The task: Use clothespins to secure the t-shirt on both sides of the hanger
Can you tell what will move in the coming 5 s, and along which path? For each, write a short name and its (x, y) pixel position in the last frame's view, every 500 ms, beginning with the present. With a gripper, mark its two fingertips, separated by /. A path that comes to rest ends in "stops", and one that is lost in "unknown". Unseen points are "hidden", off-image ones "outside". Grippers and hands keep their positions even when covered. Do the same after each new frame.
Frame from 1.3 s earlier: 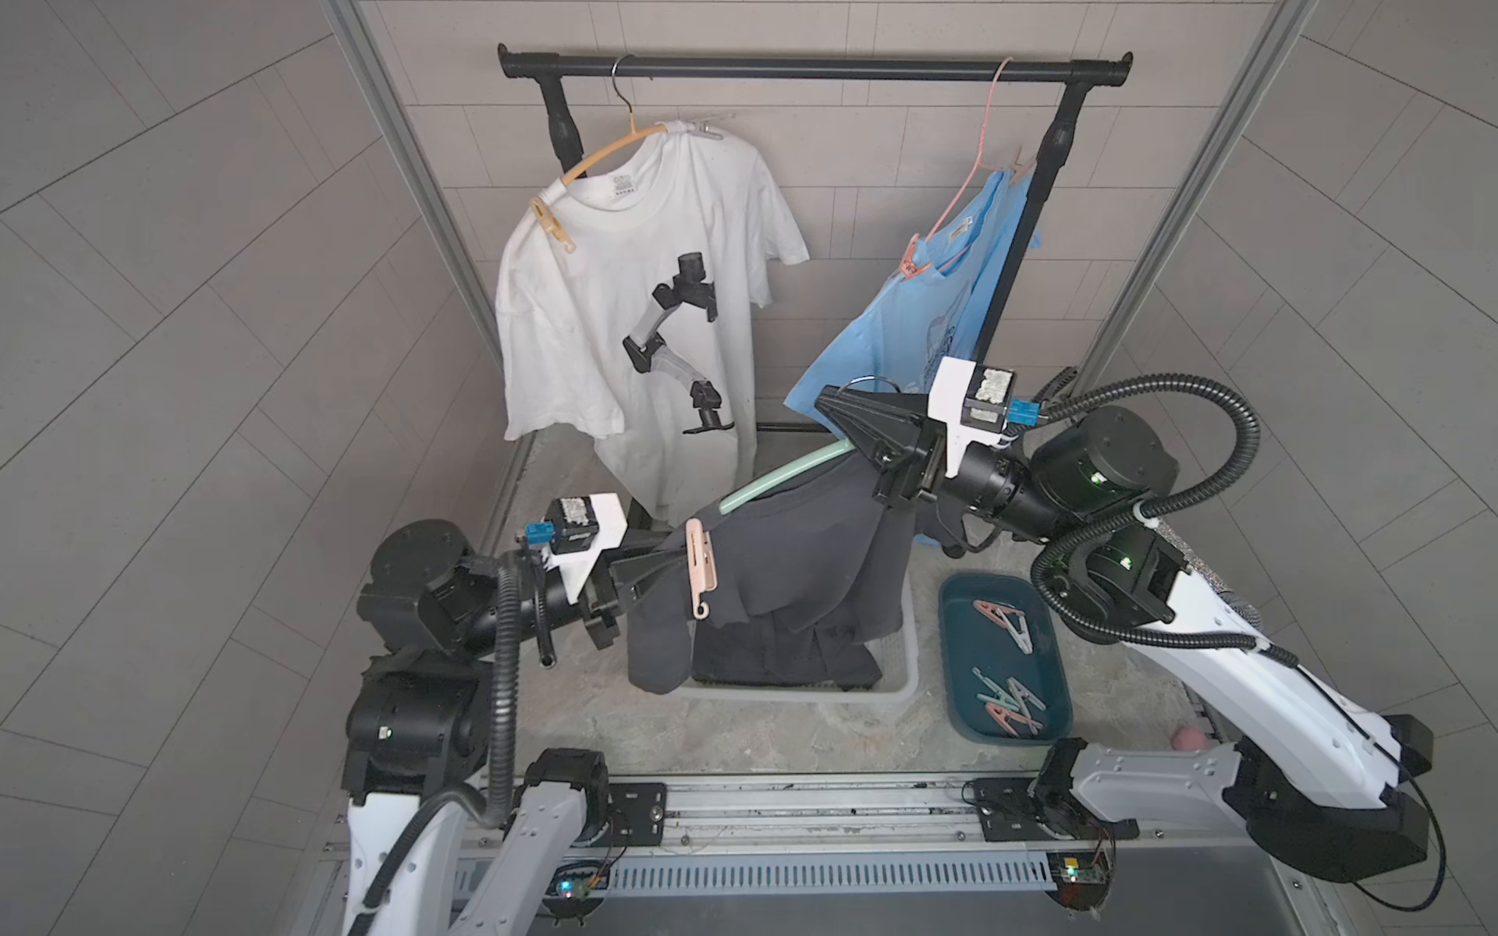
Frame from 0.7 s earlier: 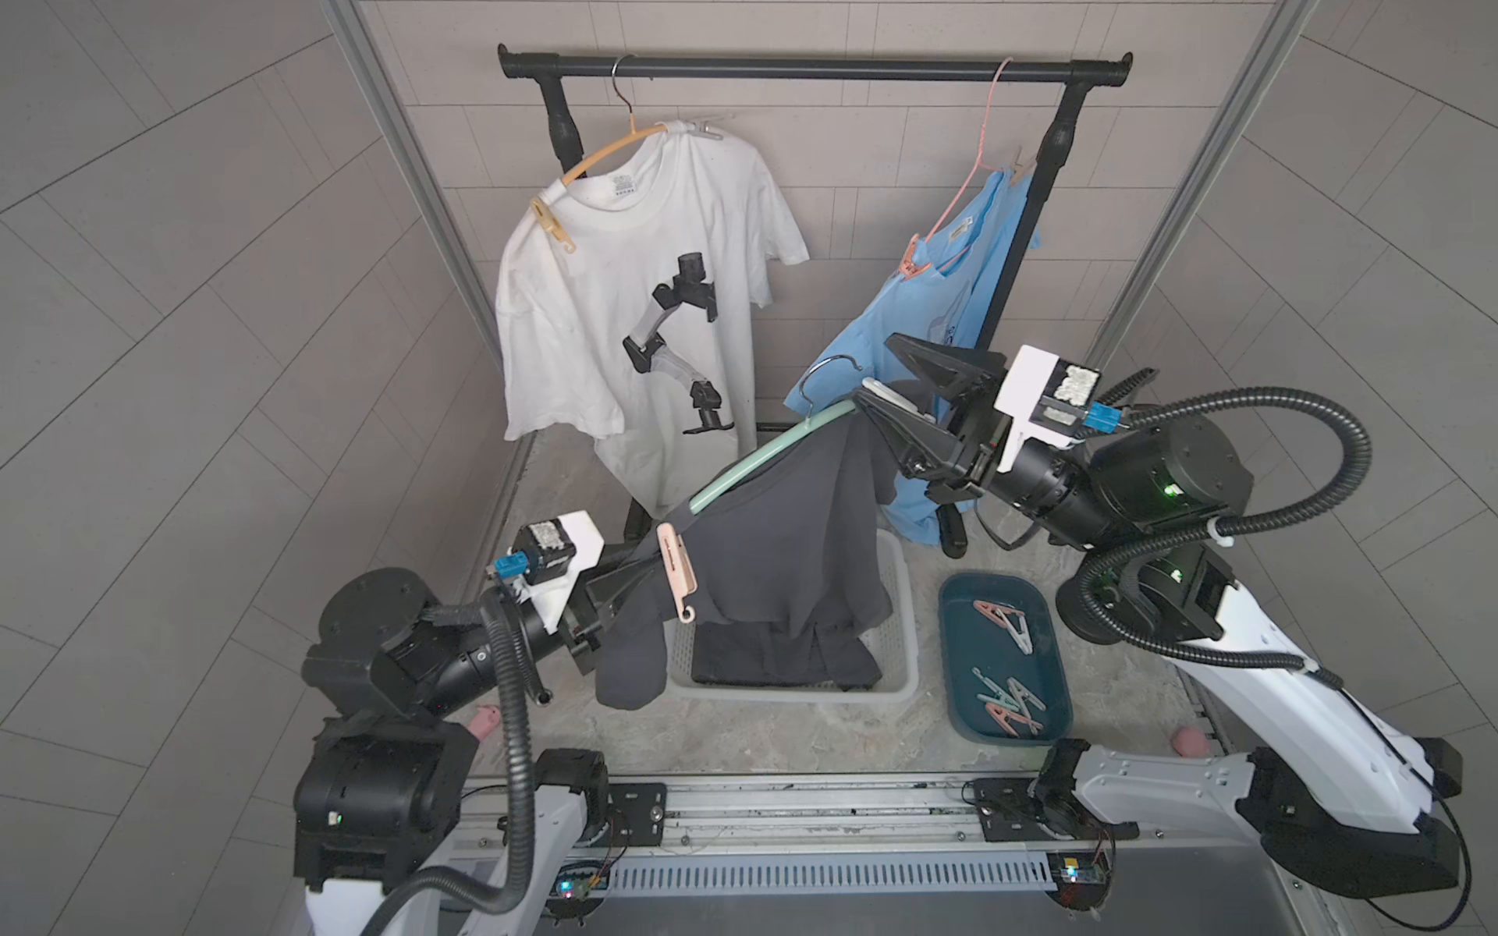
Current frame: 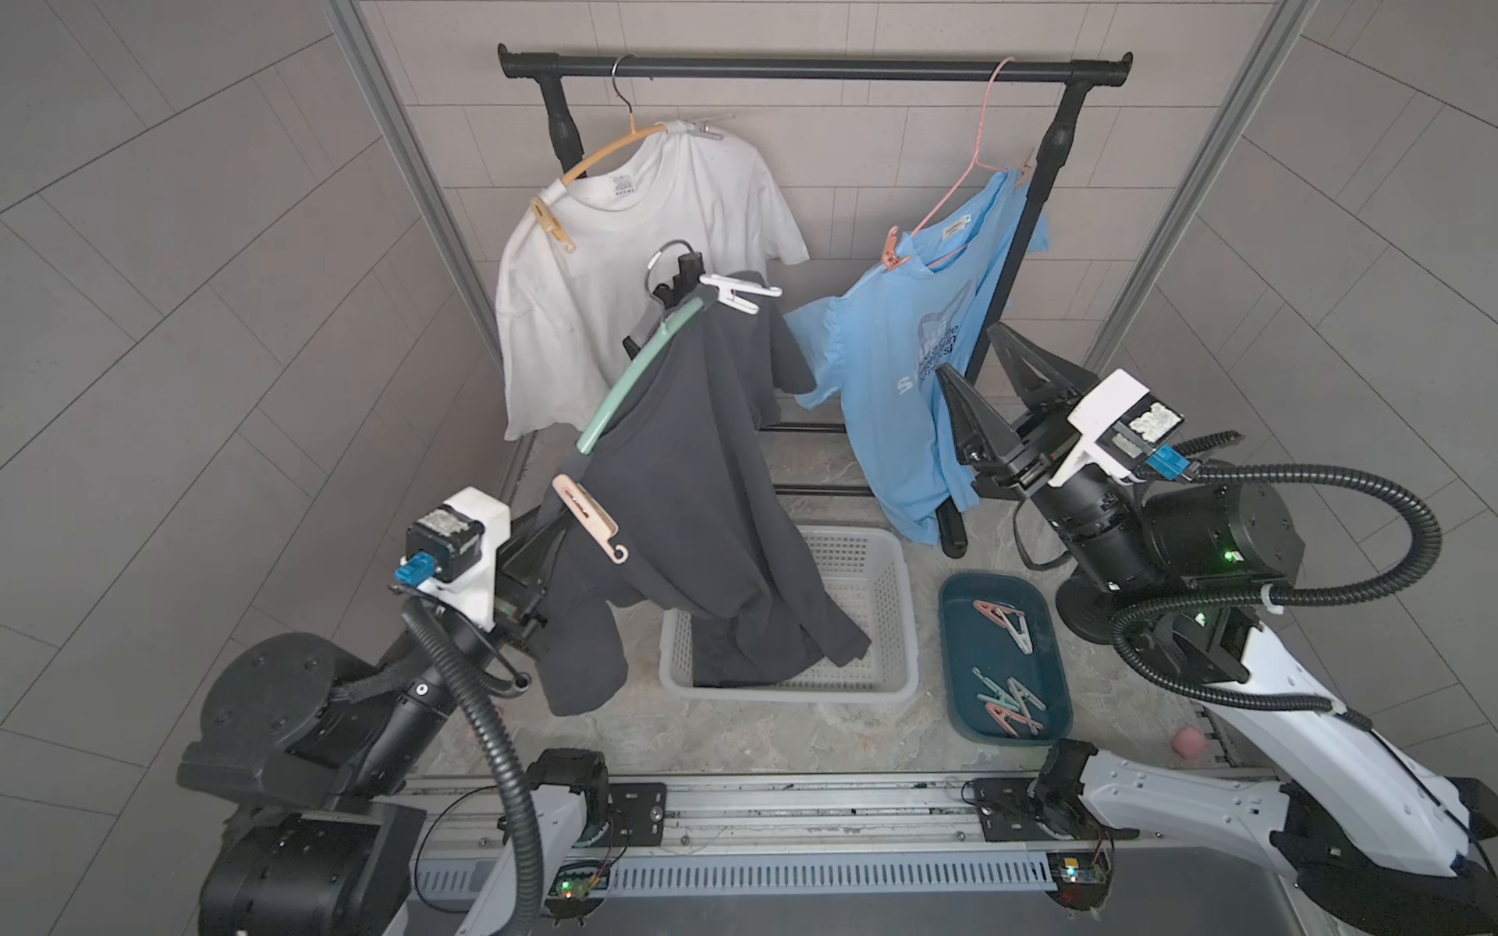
dark gray t-shirt: (686, 496) (688, 457) (691, 418) (694, 386) (700, 387) (706, 388) (703, 391) (706, 383) (702, 370) (702, 361) (723, 371)
mint green hanger: (683, 321) (688, 270) (693, 219) (698, 179) (699, 187) (700, 195) (699, 198) (705, 195) (702, 188) (699, 188) (710, 205)
white clothespin: (740, 292) (746, 241) (751, 189) (756, 149) (754, 158) (752, 167) (748, 174) (756, 171) (755, 160) (752, 157) (757, 181)
pale pink clothespin: (590, 517) (596, 458) (602, 398) (608, 350) (617, 344) (626, 338) (638, 322) (641, 320) (632, 329) (628, 335) (652, 318)
left gripper: (562, 505)/(569, 519) (572, 451)/(578, 465) (582, 397)/(587, 411) (592, 353)/(596, 367) (600, 351)/(605, 365) (609, 349)/(614, 363) (623, 336)/(626, 350) (629, 334)/(631, 348) (618, 342)/(621, 356) (612, 347)/(617, 361) (640, 332)/(643, 346)
right gripper: (941, 367)/(990, 325) (873, 421)/(909, 392) (806, 474)/(828, 459) (753, 509)/(765, 500) (763, 469)/(772, 439) (773, 429)/(780, 377) (769, 393)/(784, 374) (726, 541)/(742, 532) (731, 538)/(744, 525) (747, 482)/(756, 466) (752, 420)/(759, 406)

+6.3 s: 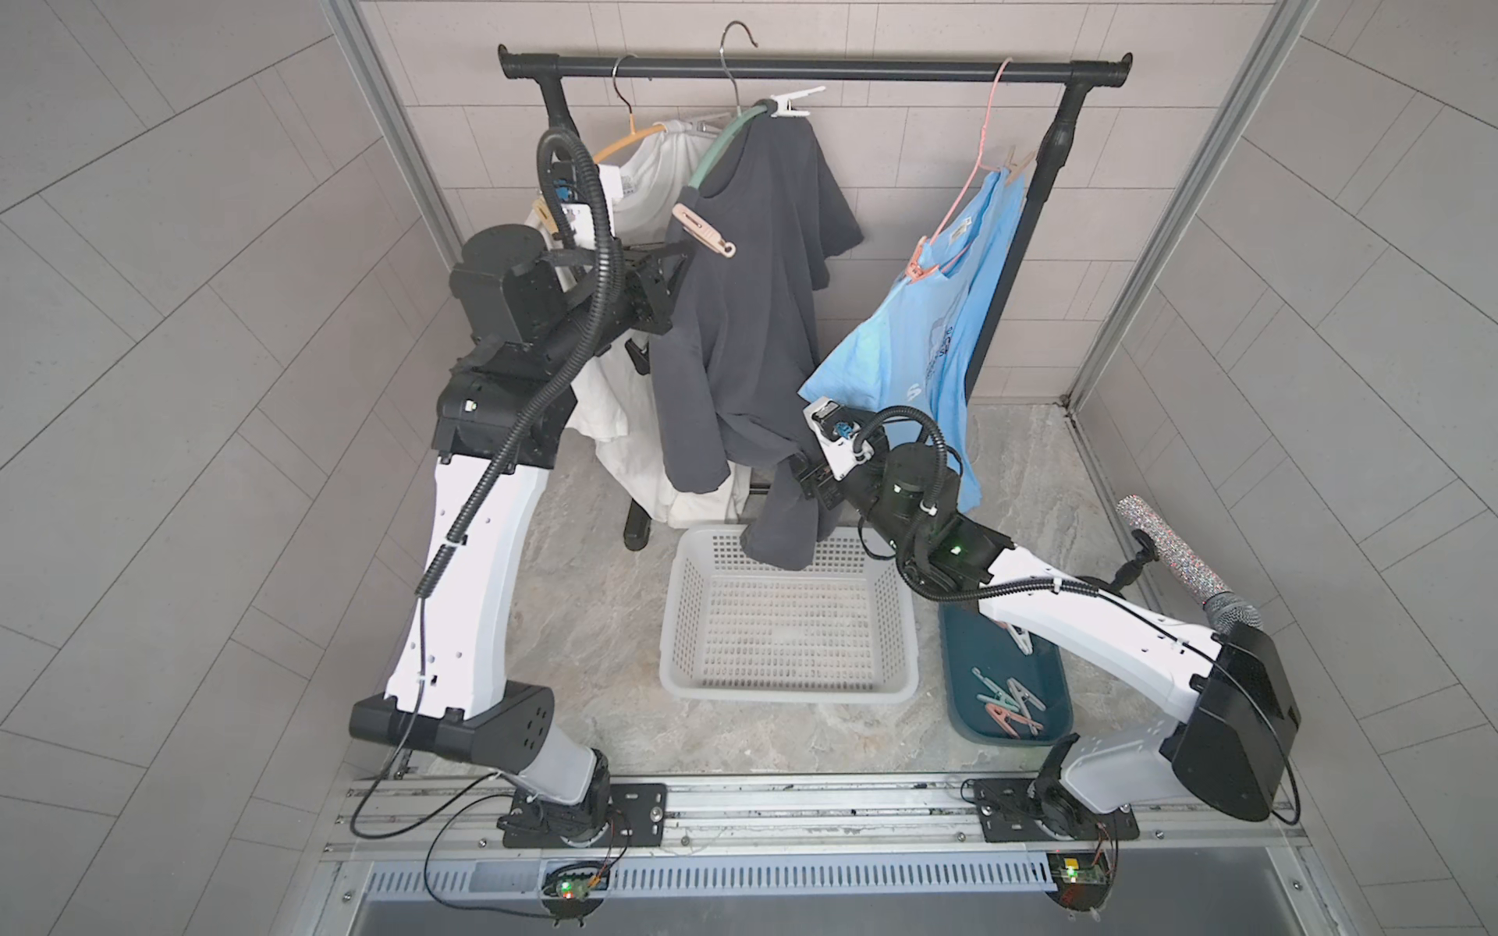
pale pink clothespin: (705, 229) (702, 206) (728, 229) (726, 233) (741, 247) stops
left gripper: (688, 241)/(693, 253) (686, 220)/(690, 232) (707, 241)/(712, 253) (707, 243)/(712, 257) (643, 259)/(694, 273) (550, 395)/(649, 388) (520, 552)/(637, 502) (529, 567)/(639, 505) (549, 559)/(640, 509) (557, 547)/(638, 506) (559, 538)/(637, 503)
right gripper: (789, 463)/(796, 456) (768, 421)/(775, 412) (765, 442)/(772, 431) (799, 485)/(792, 444) (857, 446)/(922, 435) (937, 473)/(1019, 451) (982, 521)/(1059, 512) (973, 539)/(1044, 532) (970, 535)/(1043, 540) (964, 528)/(1043, 533) (957, 519)/(1046, 524)

